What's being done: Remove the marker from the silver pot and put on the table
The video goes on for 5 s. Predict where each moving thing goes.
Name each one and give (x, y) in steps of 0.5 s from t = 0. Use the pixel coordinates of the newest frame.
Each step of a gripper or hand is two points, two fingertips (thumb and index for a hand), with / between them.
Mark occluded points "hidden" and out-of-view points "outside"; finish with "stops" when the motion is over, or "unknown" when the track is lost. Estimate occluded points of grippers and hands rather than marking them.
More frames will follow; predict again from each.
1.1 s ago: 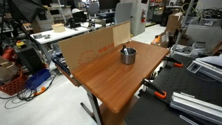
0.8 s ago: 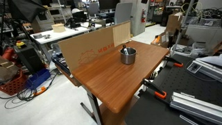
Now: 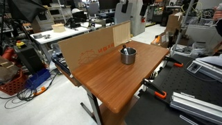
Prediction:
white marker with black cap: (126, 52) (126, 52) (126, 52) (126, 52) (126, 52) (126, 52) (126, 52) (126, 52) (127, 52) (126, 49) (129, 43)
operator's hand: (218, 10)/(214, 17) (211, 17)/(207, 22) (206, 22)/(202, 27) (203, 26)/(198, 31) (201, 29)/(197, 33) (200, 30)/(196, 35) (200, 31)/(196, 36) (200, 31)/(196, 36) (202, 29)/(197, 34) (203, 23)/(199, 28) (202, 21)/(198, 25)
gripper: (142, 15)/(125, 13) (140, 25)/(125, 25) (137, 31)/(123, 32) (133, 37)/(120, 38) (132, 41)/(119, 43) (131, 45)/(118, 47) (129, 47)/(119, 49) (125, 48)/(123, 49) (125, 48)/(123, 49) (124, 45)/(121, 46) (127, 37)/(125, 37)

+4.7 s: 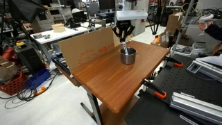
white marker with black cap: (125, 47) (131, 41) (139, 39) (142, 44) (143, 50) (144, 51) (142, 52) stops
operator's hand: (203, 22)/(199, 26) (201, 21)/(197, 25) (199, 27)/(195, 31) (197, 32)/(192, 36) (196, 36)/(191, 39) (196, 36)/(191, 40) (196, 35)/(191, 40) (198, 31)/(193, 35) (203, 22)/(198, 27) (206, 20)/(201, 25) outside
gripper: (124, 42)/(121, 42) (130, 35)/(127, 35) (138, 33)/(136, 34) (141, 41)/(139, 41) (143, 46)/(141, 47) (143, 49)/(141, 49) (146, 47)/(137, 49) (145, 45)/(134, 47) (140, 36)/(129, 38) (141, 28)/(129, 29) (142, 28)/(129, 29)

